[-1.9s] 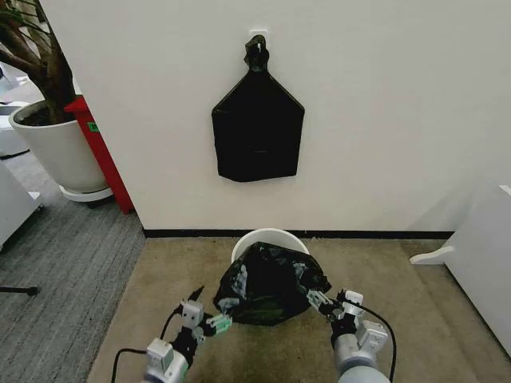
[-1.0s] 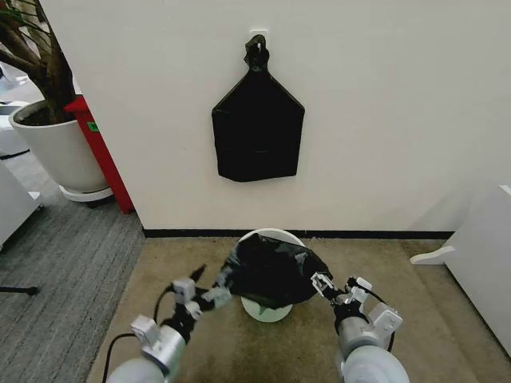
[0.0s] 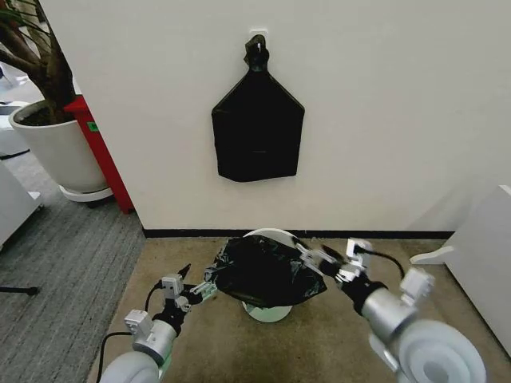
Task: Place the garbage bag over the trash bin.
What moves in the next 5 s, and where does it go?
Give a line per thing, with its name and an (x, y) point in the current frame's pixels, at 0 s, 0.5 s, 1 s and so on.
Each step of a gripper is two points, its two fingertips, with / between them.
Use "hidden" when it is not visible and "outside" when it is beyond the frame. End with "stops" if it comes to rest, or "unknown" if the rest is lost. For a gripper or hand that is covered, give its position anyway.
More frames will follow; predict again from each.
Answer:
robot's left gripper: (189, 266)/(217, 266) (194, 269)/(222, 273) (196, 270)/(224, 274) (197, 270)/(225, 274) (202, 272)/(231, 279) (211, 280)/(240, 293) (198, 271)/(228, 278) (195, 264)/(226, 270) (188, 254)/(221, 262) (197, 257)/(230, 271) (202, 254)/(232, 269)
robot's right gripper: (325, 250)/(300, 243) (248, 247)/(220, 242) (238, 259)/(216, 257) (230, 258)/(225, 257) (222, 250)/(221, 250) (216, 236)/(216, 236) (223, 249)/(214, 247) (241, 258)/(215, 255) (304, 232)/(272, 237) (302, 251)/(271, 261) (311, 257)/(282, 270)

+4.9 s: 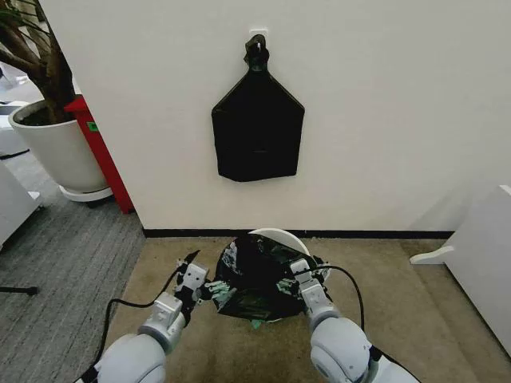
black garbage bag: (265, 277) (265, 278) (264, 279) (263, 280) (267, 277) (270, 275) (273, 272) (274, 272) (273, 272) stops
robot's left gripper: (198, 253)/(229, 268) (215, 260)/(244, 278) (218, 258)/(245, 276) (213, 245)/(239, 262) (190, 244)/(218, 259) (197, 237)/(223, 252) (201, 238)/(226, 253) (207, 242)/(231, 255) (202, 242)/(227, 254) (210, 237)/(236, 248) (193, 241)/(220, 252)
robot's right gripper: (310, 257)/(281, 269) (314, 254)/(285, 265) (309, 257)/(280, 267) (321, 258)/(292, 267) (348, 252)/(317, 258) (353, 247)/(322, 253) (354, 255)/(324, 259) (349, 258)/(321, 261) (348, 260)/(319, 262) (344, 260)/(315, 262) (344, 256)/(314, 260)

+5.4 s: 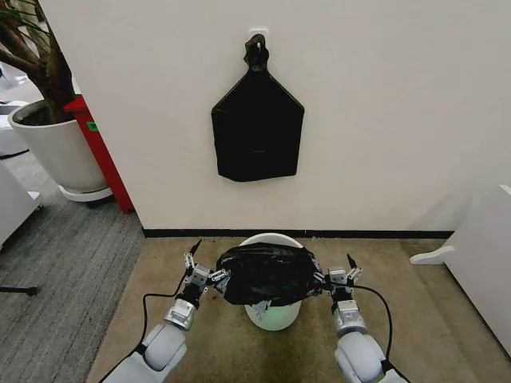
black garbage bag: (269, 274) (271, 273) (275, 274) (277, 275) (281, 275) (285, 275) (285, 276) (282, 277) (283, 277) (293, 281) (304, 280)
pale green trash bin: (271, 281) (277, 282) (282, 284) (283, 286) (287, 287) (290, 289) (292, 288) (291, 286) (292, 286) (297, 286) (304, 286)
robot's left gripper: (200, 242)/(227, 254) (199, 240)/(225, 252) (200, 235)/(227, 249) (208, 241)/(234, 256) (212, 242)/(237, 259) (214, 242)/(239, 260) (218, 241)/(243, 259) (221, 241)/(247, 260) (223, 243)/(249, 262) (219, 240)/(245, 258) (220, 240)/(246, 258)
robot's right gripper: (344, 254)/(315, 258) (341, 251)/(313, 256) (348, 252)/(321, 257) (345, 249)/(318, 258) (346, 251)/(320, 260) (343, 253)/(319, 264) (361, 257)/(333, 259) (352, 257)/(325, 257) (348, 262)/(325, 254) (348, 267)/(329, 251) (354, 270)/(334, 252)

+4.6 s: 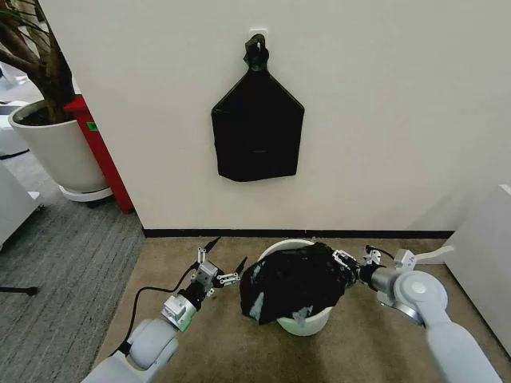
black garbage bag: (295, 282) (306, 280) (313, 278) (314, 278) (314, 278) (314, 278) (311, 276) (279, 263) (283, 251) (276, 244) (275, 249)
pale green trash bin: (298, 286) (305, 285) (310, 285) (310, 285) (310, 285) (310, 285) (307, 283) (283, 268) (291, 263) (287, 264) (284, 267)
robot's left gripper: (219, 240)/(245, 258) (220, 240)/(246, 258) (220, 241)/(246, 258) (214, 243)/(242, 256) (194, 237)/(226, 243) (180, 229)/(213, 233) (181, 228)/(214, 232) (181, 229)/(214, 233) (185, 230)/(218, 234) (183, 230)/(217, 234) (184, 234)/(218, 238)
robot's right gripper: (347, 269)/(329, 252) (355, 268)/(335, 251) (358, 259)/(334, 244) (353, 206)/(326, 211) (315, 202)/(298, 220) (303, 232)/(294, 252) (296, 239)/(291, 248) (295, 235)/(295, 235) (320, 239)/(320, 239) (319, 250)/(319, 250) (315, 261)/(315, 261)

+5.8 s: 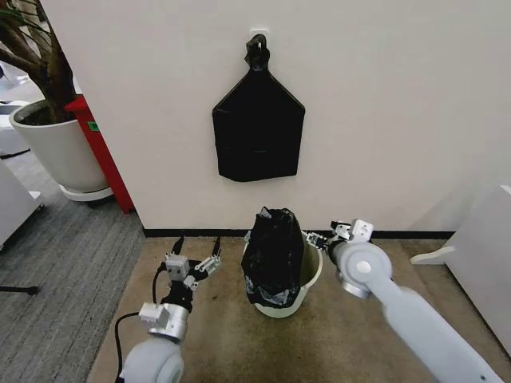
black garbage bag: (273, 258) (273, 258) (273, 258) (273, 258) (273, 258) (273, 258) (273, 258) (273, 258) (273, 258) (269, 253) (262, 253)
robot's left gripper: (184, 237)/(217, 239) (195, 232)/(223, 234) (222, 235)/(249, 237) (227, 237)/(245, 237) (241, 235)/(246, 235) (246, 235)/(253, 235) (241, 237)/(258, 237) (245, 239)/(256, 239) (251, 240)/(251, 240) (242, 234)/(242, 234) (231, 248)/(231, 248)
robot's right gripper: (332, 245)/(310, 236) (338, 230)/(310, 222) (334, 238)/(306, 230) (333, 241)/(305, 233) (333, 241)/(305, 233) (333, 243)/(305, 235) (332, 244)/(304, 236) (331, 245)/(302, 237) (332, 246)/(303, 239) stops

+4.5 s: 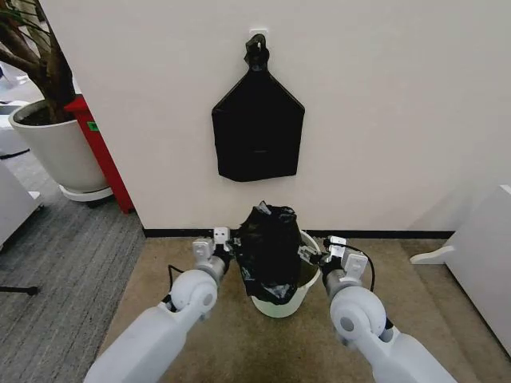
black garbage bag: (269, 253) (262, 253) (260, 255) (257, 258) (257, 258) (257, 258) (257, 258) (259, 258) (261, 259) (260, 253) (255, 233)
pale green trash bin: (281, 271) (281, 271) (281, 271) (281, 271) (281, 271) (281, 271) (281, 271) (281, 271) (281, 269) (277, 260) (266, 241)
robot's left gripper: (242, 234)/(242, 234) (231, 248)/(231, 248) (225, 254)/(231, 253) (198, 252)/(217, 250) (218, 236)/(246, 238) (224, 243)/(251, 244) (229, 251)/(256, 253) (242, 256)/(258, 258) (248, 257)/(250, 257) (239, 242)/(240, 242) (235, 212)/(235, 212)
robot's right gripper: (332, 247)/(304, 240) (334, 248)/(305, 242) (334, 246)/(305, 239) (334, 244)/(305, 237) (332, 246)/(303, 239) (332, 250)/(303, 243) (332, 251)/(304, 244) (334, 252)/(306, 245) (335, 250)/(307, 242) (345, 215)/(314, 210) (294, 193)/(262, 206)

